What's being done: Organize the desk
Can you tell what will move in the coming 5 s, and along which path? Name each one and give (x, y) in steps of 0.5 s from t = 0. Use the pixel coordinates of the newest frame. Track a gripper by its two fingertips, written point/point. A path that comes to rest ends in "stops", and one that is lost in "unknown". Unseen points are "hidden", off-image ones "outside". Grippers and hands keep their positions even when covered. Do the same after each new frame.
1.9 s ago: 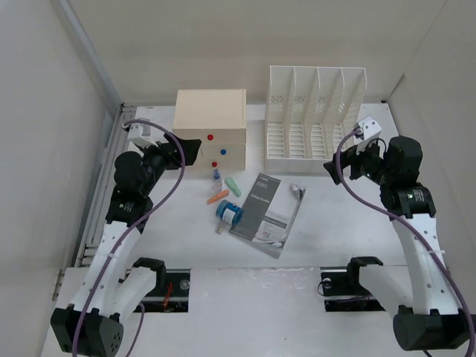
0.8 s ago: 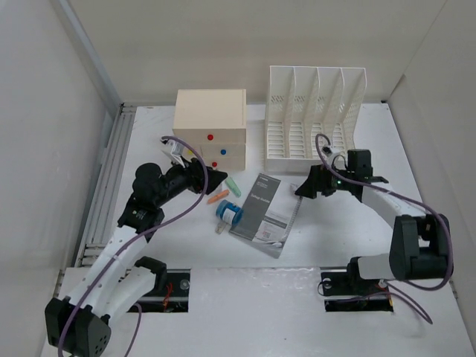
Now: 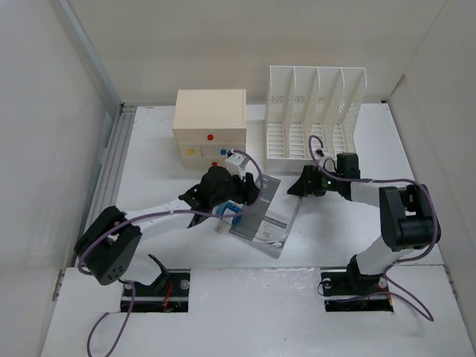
grey setup guide booklet: (268, 215) (268, 216) (269, 218) (285, 199) (299, 158) (317, 124) (314, 112) (304, 110) (300, 112) (300, 116) (301, 119)
robot's left gripper: (251, 187)/(261, 191) (257, 197)/(261, 199) (258, 192)/(268, 197) (263, 162)/(276, 170) (251, 147)/(265, 157) (226, 145)/(245, 155) (222, 145)/(241, 156) (221, 146)/(240, 156) (221, 148)/(241, 158) (221, 150)/(241, 160) (217, 147)/(242, 160)
robot's right gripper: (288, 192)/(300, 192) (289, 193)/(296, 193) (292, 190)/(293, 190) (301, 169)/(302, 168) (317, 137)/(319, 136) (337, 108)/(339, 108) (332, 97)/(334, 96) (311, 97)/(313, 97) (308, 96)/(310, 96) (304, 108)/(305, 108) (290, 110)/(319, 106)

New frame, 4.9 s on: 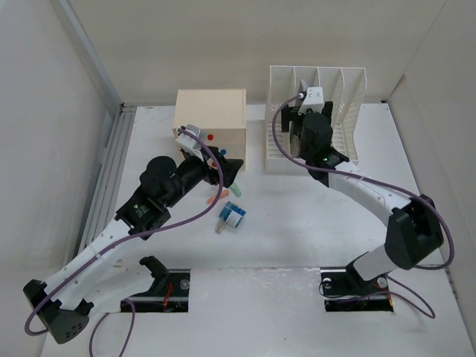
grey setup guide booklet: (300, 119) (309, 120) stops
robot's left gripper: (218, 148)/(242, 160) (211, 146)/(238, 157) (185, 149)/(215, 148) (187, 155)/(207, 151) (194, 143)/(213, 140) (199, 138)/(210, 136) (204, 137)/(213, 136) (206, 140)/(216, 138) (208, 138)/(212, 137) (210, 142)/(215, 141) (207, 154)/(212, 153)
robot's right gripper: (290, 111)/(317, 109) (287, 127)/(312, 106) (280, 162)/(295, 140) (288, 157)/(291, 152) stops

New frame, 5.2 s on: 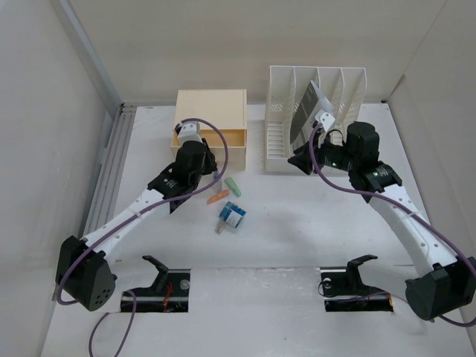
blue jar with white label: (233, 215) (233, 215) (233, 215) (233, 215) hidden (233, 215) hidden hidden hidden hidden (216, 158)
robot's left gripper: (208, 157)/(213, 156) (206, 162)/(215, 160) (196, 177)/(222, 173) (149, 160)/(181, 152) (143, 169)/(175, 160) (142, 169)/(174, 160) (143, 169)/(174, 161) (144, 169)/(176, 161) (143, 169)/(175, 161) (143, 169)/(174, 161) (137, 171)/(168, 161)
robot's right gripper: (287, 159)/(293, 152) (287, 159)/(293, 152) (284, 164)/(292, 151) (262, 201)/(254, 179) (239, 205)/(224, 191) (248, 217)/(229, 206) (242, 224)/(221, 209) (239, 225)/(221, 208) (237, 223)/(224, 208) (213, 202)/(208, 179) (209, 157)/(226, 139)

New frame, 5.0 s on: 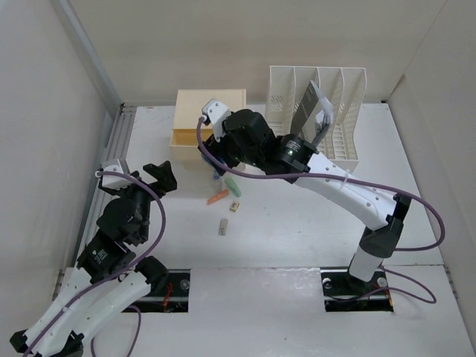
blue jar with white label: (216, 158) (220, 141) hidden hidden hidden (222, 139) hidden hidden hidden hidden hidden
robot's left gripper: (137, 171)/(168, 161) (138, 170)/(169, 161) (138, 170)/(169, 161) (138, 170)/(169, 161) (138, 170)/(169, 161) (138, 170)/(169, 161) (144, 168)/(174, 160) (146, 168)/(175, 160) (146, 168)/(175, 160) (146, 167)/(176, 159) (171, 169)/(194, 162)
robot's right gripper: (209, 157)/(226, 139) (208, 131)/(231, 125) (214, 122)/(237, 120) (216, 130)/(238, 128) (214, 133)/(236, 131) (209, 129)/(234, 125) (211, 154)/(211, 154) (215, 157)/(215, 157) (221, 148)/(221, 148) (228, 135)/(228, 135) (231, 144)/(243, 122)

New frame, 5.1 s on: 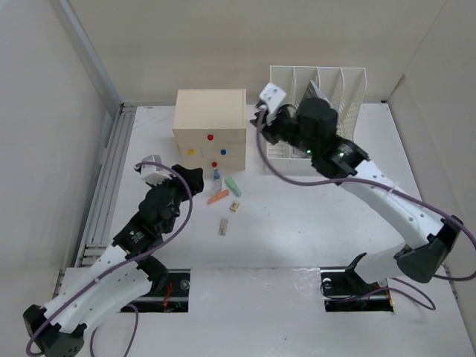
small drawer with yellow knob: (190, 150) (190, 150) (190, 150) (190, 150) (190, 150) (190, 150) (190, 150) (190, 150) (190, 152) (189, 157) (188, 160)
robot's left gripper: (184, 174)/(199, 168) (181, 161)/(187, 154) (186, 159)/(191, 152) (185, 160)/(190, 153) (184, 159)/(189, 151) (185, 154)/(188, 149) (193, 154)/(195, 151) (192, 154)/(194, 151) (191, 157)/(193, 155) (192, 167)/(194, 165) (190, 173)/(192, 171)
robot's right gripper: (251, 119)/(254, 114) (266, 131)/(268, 128) (268, 135)/(269, 132) (267, 137)/(268, 134) (268, 137)/(269, 133) (267, 137)/(269, 134) stops

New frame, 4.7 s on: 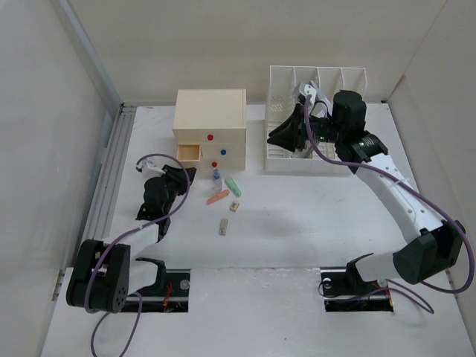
robot's left gripper: (191, 170)/(193, 168) (189, 174)/(191, 172) (189, 179)/(191, 176) (183, 184)/(195, 173) (159, 160)/(176, 152) (145, 160)/(172, 156) (139, 160)/(167, 156) stops
robot's right gripper: (267, 139)/(268, 135) (266, 141)/(267, 136) (265, 142)/(267, 136) (263, 146)/(265, 137) (239, 184)/(237, 170) (223, 181)/(222, 169) (218, 179)/(218, 167) (212, 182)/(212, 172) (213, 179)/(214, 170) stops

